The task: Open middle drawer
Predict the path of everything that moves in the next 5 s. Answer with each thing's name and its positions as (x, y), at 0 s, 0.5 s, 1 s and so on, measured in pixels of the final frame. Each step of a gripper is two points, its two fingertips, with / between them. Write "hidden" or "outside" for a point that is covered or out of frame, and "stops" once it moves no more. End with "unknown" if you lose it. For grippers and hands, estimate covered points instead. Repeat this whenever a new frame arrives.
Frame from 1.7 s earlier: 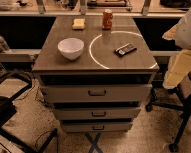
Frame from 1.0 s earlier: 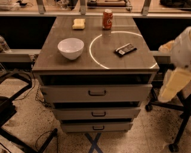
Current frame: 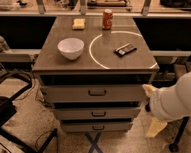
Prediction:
robot gripper: (143, 86)/(149, 136) (140, 93)/(146, 142) (135, 99)/(141, 147) (126, 110)/(134, 151) (121, 116)/(129, 152) (118, 116)/(125, 151) (114, 116)/(119, 148) (110, 115)/(114, 147) (108, 115)/(112, 146) (101, 114)/(107, 144) (97, 114)/(103, 144)

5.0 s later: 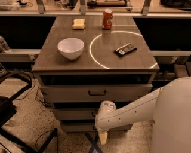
grey drawer with black handle: (97, 112) (97, 112) (97, 112) (97, 113) (97, 114) (97, 116) (97, 116) (97, 117) (97, 119) stops
robot gripper: (97, 114)/(103, 144) (96, 113)/(102, 142) (96, 112)/(101, 139) (97, 112)/(100, 132) (98, 116)/(99, 122) (98, 120)/(99, 124) (99, 121)/(100, 124) (101, 123)/(102, 126) (103, 127)/(104, 130) (108, 122)/(109, 125) (111, 116)/(112, 120)

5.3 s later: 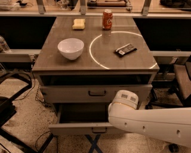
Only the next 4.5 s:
grey drawer with black handle: (97, 119) (97, 119) (97, 119) (97, 120) (97, 120) (97, 125) (98, 128) stops
robot gripper: (113, 112)/(114, 115) (117, 109)/(118, 112) (120, 110)/(121, 113) (121, 115)/(122, 118) (120, 121)/(121, 124) (120, 127)/(121, 130) (123, 136)/(124, 140) (122, 135)/(124, 140) (121, 131)/(123, 141) (120, 128)/(123, 142)

